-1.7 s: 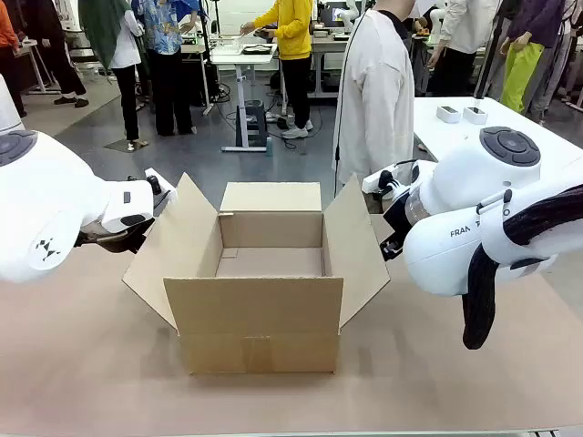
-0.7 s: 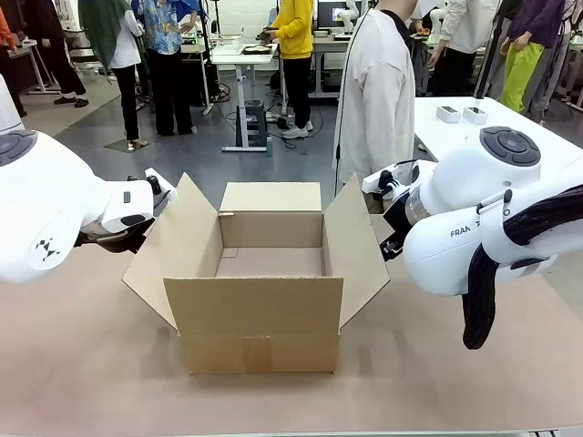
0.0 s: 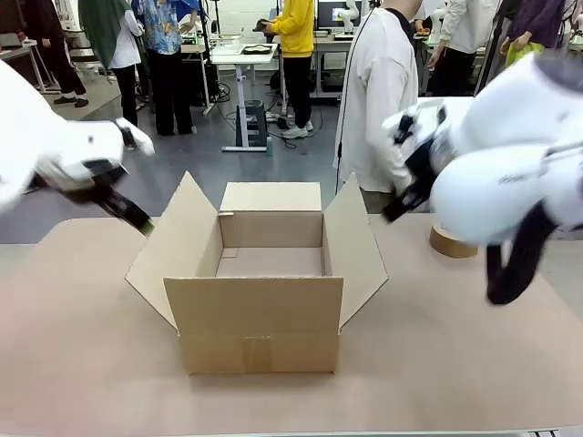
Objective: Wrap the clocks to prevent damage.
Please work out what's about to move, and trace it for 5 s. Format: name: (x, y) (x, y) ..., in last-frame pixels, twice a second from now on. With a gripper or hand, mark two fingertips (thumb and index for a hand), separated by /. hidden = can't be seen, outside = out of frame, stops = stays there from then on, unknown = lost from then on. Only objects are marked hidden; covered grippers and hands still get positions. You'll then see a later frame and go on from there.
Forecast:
small white clock: hidden hidden (448, 114) (448, 114) hidden hidden hidden hidden hidden (493, 142) (493, 142)
small white clock: hidden hidden (475, 115) (475, 115) hidden hidden hidden hidden hidden (514, 141) (514, 141)
hand on the left: outside outside (486, 107)/(495, 110) (484, 113)/(493, 114) (506, 121)/(511, 127) (531, 132)/(535, 141) (550, 144)/(554, 152) (568, 156)/(574, 163) (577, 151)/(581, 158) (572, 141)/(576, 149) (540, 159)/(543, 168)
hand on the right: outside outside outside (432, 111)/(440, 109) outside outside outside (500, 117)/(507, 121) outside outside (465, 123)/(476, 118)
robot's left gripper: (145, 228)/(116, 210) (64, 161)/(46, 133) (43, 149)/(29, 117) (53, 145)/(58, 123) (8, 116)/(31, 105) outside outside outside outside (9, 119)/(9, 119) (62, 123)/(62, 123)
robot's right gripper: (422, 192)/(389, 214) (493, 107)/(472, 143) (496, 89)/(480, 130) (477, 84)/(471, 112) (523, 70)/(522, 90) (543, 86)/(544, 99) (528, 96)/(529, 105) (523, 110)/(524, 110) (521, 114)/(521, 114) (470, 121)/(470, 121) (388, 150)/(387, 150)

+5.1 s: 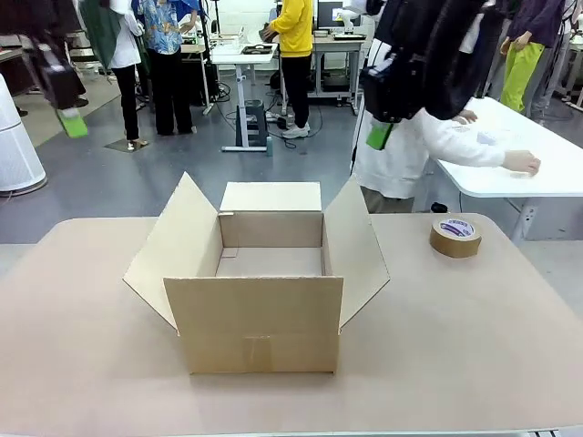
hand on the left: (534, 163)/(537, 172) (476, 168)/(479, 175) (508, 150)/(516, 156) (525, 135)/(537, 139) (502, 130)/(516, 134) (499, 137)/(509, 143) (493, 148)/(498, 157) outside outside outside outside
hand on the right: (465, 123)/(476, 118) outside outside (465, 120)/(475, 116) outside (490, 126)/(504, 121) (497, 137)/(510, 131) outside outside outside outside
robot's left gripper: (73, 131)/(73, 131) (117, 149)/(117, 149) (109, 150)/(108, 150) (143, 171)/(143, 171) (174, 193)/(174, 193) (181, 217)/(181, 217) (153, 236)/(153, 236) (156, 255)/(156, 255) (165, 263)/(165, 263) (170, 266)/(170, 266) (170, 266)/(170, 266)
robot's right gripper: (377, 147)/(377, 148) (357, 150)/(357, 150) (356, 149)/(355, 149) (338, 181)/(338, 181) (343, 210)/(342, 210) (357, 226)/(357, 226) (372, 255)/(372, 255) (371, 271)/(370, 271) stops

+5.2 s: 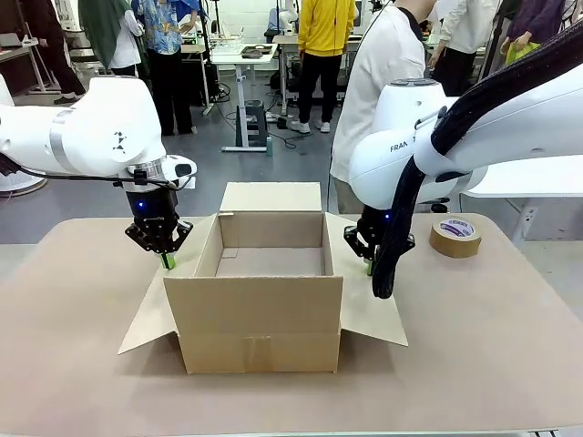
small white clock: hidden hidden hidden hidden hidden (352, 156) (336, 161) (312, 165) (288, 168) (268, 191) (267, 275)
small white clock: hidden hidden hidden hidden hidden hidden (343, 149) (320, 153) (292, 158) (269, 180) (268, 258)
clear bubble wrap: hidden hidden hidden hidden hidden (356, 150) (342, 153) (317, 163) (290, 175) (269, 200) (269, 266)
hand on the left: outside outside outside outside (362, 141)/(367, 147) (341, 135)/(339, 147) (326, 136)/(332, 136) (294, 149)/(307, 156) (257, 164)/(274, 185) (233, 194)/(245, 222) (249, 243)/(232, 256)
hand on the right: outside outside outside outside outside outside outside outside outside (306, 195)/(295, 224) (293, 240)/(310, 253)

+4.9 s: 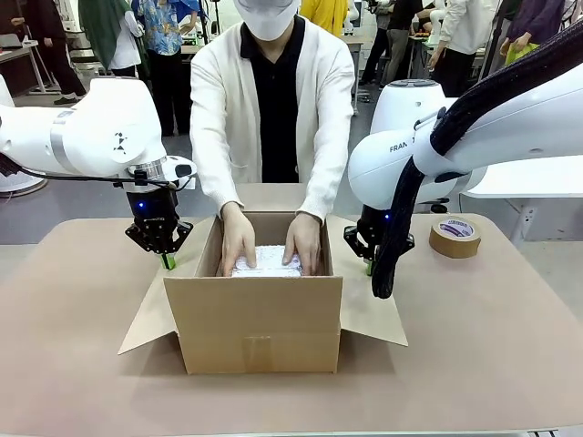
hand on the left: (252, 266)/(230, 280) (236, 153)/(237, 164) outside outside outside outside (214, 252)/(182, 254) (233, 257)/(215, 272) (232, 258)/(219, 275) (227, 258)/(217, 273) (221, 259)/(214, 271)
hand on the right: (285, 263)/(306, 277) (326, 147)/(326, 159) outside outside outside outside outside (320, 197)/(323, 209) (306, 214)/(318, 231) (289, 236)/(310, 258) (271, 258)/(303, 285)
robot's left gripper: (170, 266)/(170, 266) (170, 266)/(170, 266) (170, 266)/(170, 266) (137, 211)/(137, 211) (18, 196)/(18, 195) (14, 206)/(14, 206) (26, 208)/(26, 208) stops
robot's right gripper: (371, 272)/(371, 272) (371, 272)/(371, 272) (371, 272)/(371, 272) (413, 240)/(412, 240) (512, 196)/(511, 197) (507, 237)/(507, 237) (510, 242)/(510, 242) stops

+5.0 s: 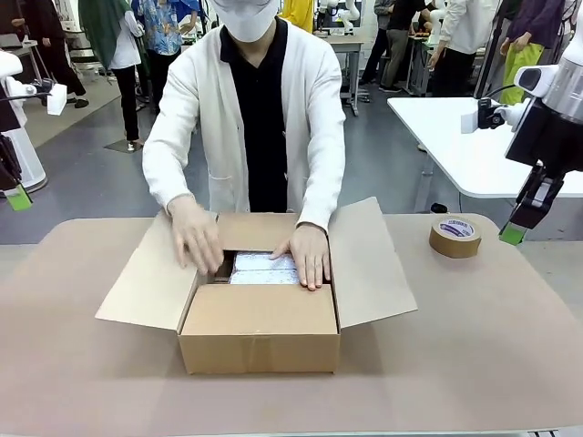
cardboard box: (260, 285) (260, 285) (260, 285) (260, 285) (260, 285) (260, 285) (260, 285) (260, 283) (272, 282) (282, 284) (285, 286)
hand on the right: (271, 258)/(303, 285) (273, 257)/(304, 283) (274, 256)/(304, 281) (275, 255)/(304, 281) (275, 257)/(304, 283) (275, 255)/(302, 282) (275, 255)/(301, 282) (277, 256)/(301, 282) (286, 261)/(301, 282) stops
robot's left gripper: (24, 208)/(24, 208) (24, 208)/(24, 208) (59, 213)/(59, 213) (59, 226)/(59, 226) (63, 227)/(64, 227) (94, 270)/(95, 270) (123, 271)/(123, 271) (150, 262)/(150, 262) (178, 245)/(178, 245) (206, 251)/(207, 250) (226, 254)/(226, 254)

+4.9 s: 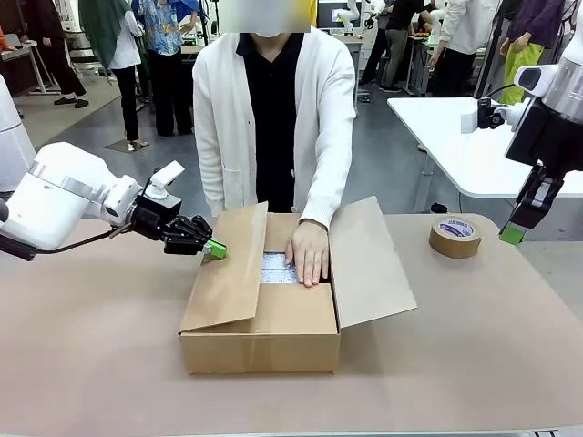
hand on the right: (288, 262)/(301, 282) (287, 260)/(301, 280) (294, 168)/(300, 174) outside outside outside outside outside (380, 215)/(387, 219) (380, 215)/(386, 219) outside
robot's right gripper: (511, 240)/(511, 241) (511, 240)/(511, 241) (511, 240)/(511, 241) (511, 240)/(511, 241) (511, 240)/(511, 241) (502, 235)/(502, 235) (461, 222)/(461, 222) (433, 228)/(433, 228) (438, 220)/(438, 221) (412, 260)/(412, 260) (390, 280)/(391, 280)

